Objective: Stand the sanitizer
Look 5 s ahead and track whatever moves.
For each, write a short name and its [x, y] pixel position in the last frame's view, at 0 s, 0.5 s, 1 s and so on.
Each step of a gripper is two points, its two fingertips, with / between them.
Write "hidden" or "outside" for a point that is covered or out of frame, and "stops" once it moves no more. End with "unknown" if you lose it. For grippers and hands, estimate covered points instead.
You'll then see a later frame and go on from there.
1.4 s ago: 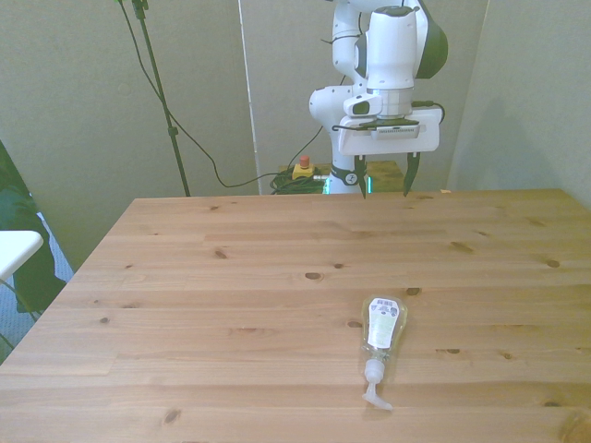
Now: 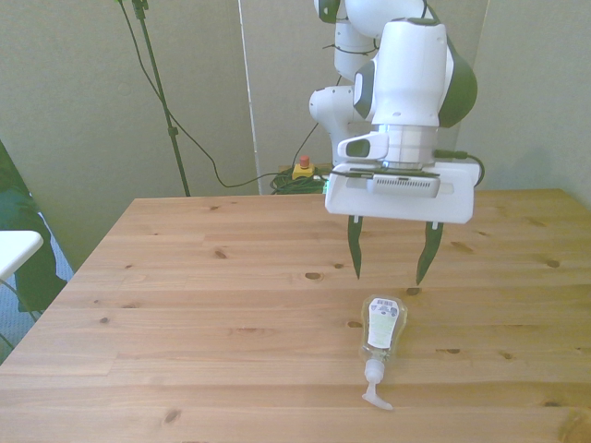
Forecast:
clear sanitizer pump bottle: [381, 343] [381, 343] [381, 343] [381, 343] [381, 343] [380, 343] [377, 342] [380, 339] [391, 328] [407, 307] [423, 285]
white robot gripper with dark fingers: [358, 279]/[417, 285] [352, 328]/[414, 339] [347, 369]/[409, 383] [347, 374]/[402, 386] [347, 379]/[394, 390] [351, 384]/[386, 391] [356, 385]/[379, 389] [359, 370]/[384, 375] [376, 338]/[403, 340] [398, 303]/[423, 306] [421, 269]/[444, 272]

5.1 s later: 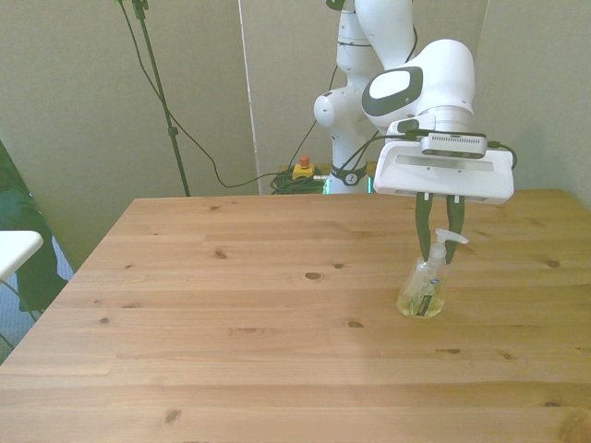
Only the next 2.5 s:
white robot gripper with dark fingers: [426, 262]/[448, 265] [426, 261]/[448, 263] [418, 258]/[452, 262] [401, 246]/[454, 251] [395, 226]/[448, 228] [380, 210]/[427, 207]

